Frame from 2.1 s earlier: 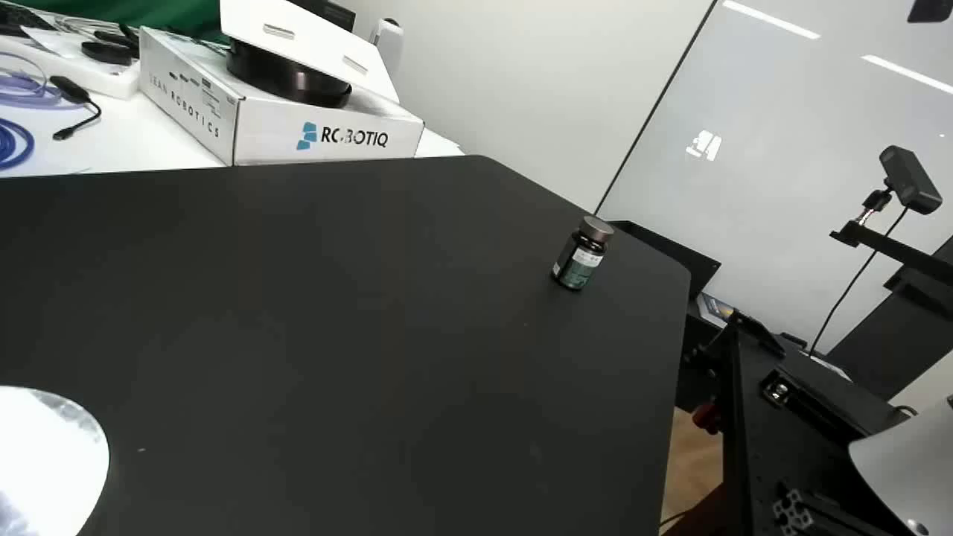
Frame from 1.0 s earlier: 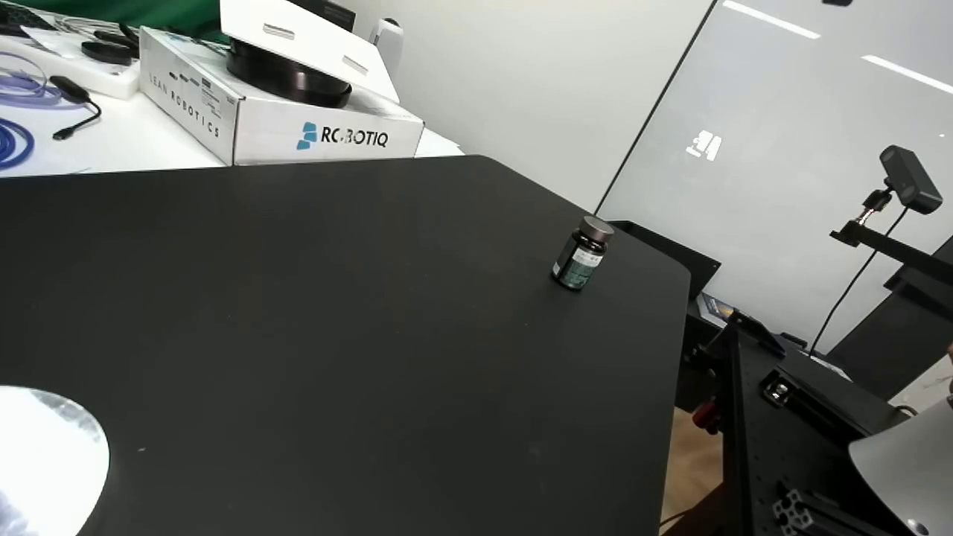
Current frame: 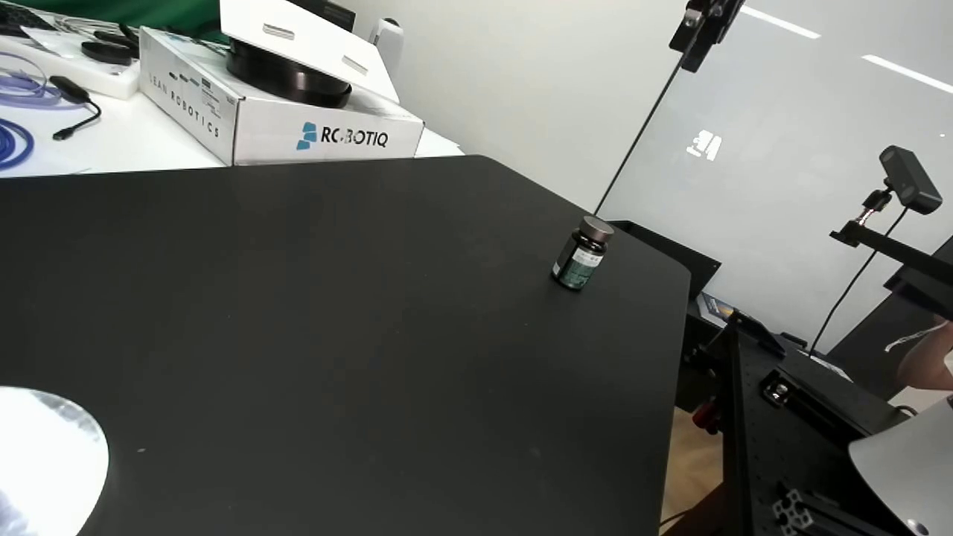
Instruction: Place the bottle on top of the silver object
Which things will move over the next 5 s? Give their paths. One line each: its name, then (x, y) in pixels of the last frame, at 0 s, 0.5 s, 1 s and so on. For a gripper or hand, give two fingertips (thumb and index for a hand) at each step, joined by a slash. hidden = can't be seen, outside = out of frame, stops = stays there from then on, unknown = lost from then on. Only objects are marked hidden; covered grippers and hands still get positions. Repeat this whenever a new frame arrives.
dark bottle with green label: (582, 253) (582, 253) (582, 253) (582, 253) (582, 253) (582, 253) (582, 253) (582, 253) (581, 253) (576, 251) (572, 220)
human hand: outside (892, 322)/(877, 333) (886, 328)/(871, 340) (878, 336)/(864, 348) (872, 342)/(858, 354) (876, 340)/(863, 352) (881, 338)/(867, 350) (879, 345)/(867, 358) (875, 349)/(863, 360) (899, 328)/(886, 341) (938, 319)/(928, 328)
gripper: (686, 68)/(676, 50) (665, 112)/(649, 105) (652, 182)/(631, 183) (638, 206)/(610, 206) (624, 220)/(591, 216) (616, 221)/(582, 215) (615, 220)/(580, 214) (613, 221)/(578, 215) (606, 234)/(574, 230) (599, 235)/(576, 234) (596, 195)/(574, 196)

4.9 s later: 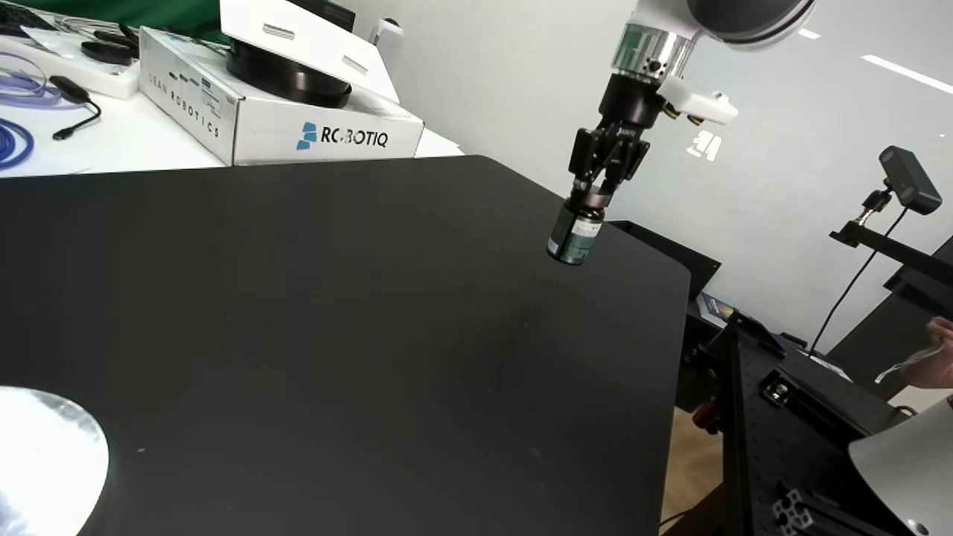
dark bottle with green label: (578, 226) (536, 180) (448, 198) (388, 207) (354, 203) (253, 212) (94, 240) (17, 307) (6, 359) (8, 386) (4, 393)
gripper: (598, 203)/(576, 204) (561, 152)/(540, 153) (479, 151)/(455, 162) (437, 159)/(405, 173) (406, 154)/(373, 171) (297, 164)/(250, 187) (135, 153)/(38, 191) (9, 219)/outside (7, 270)/outside outside outside

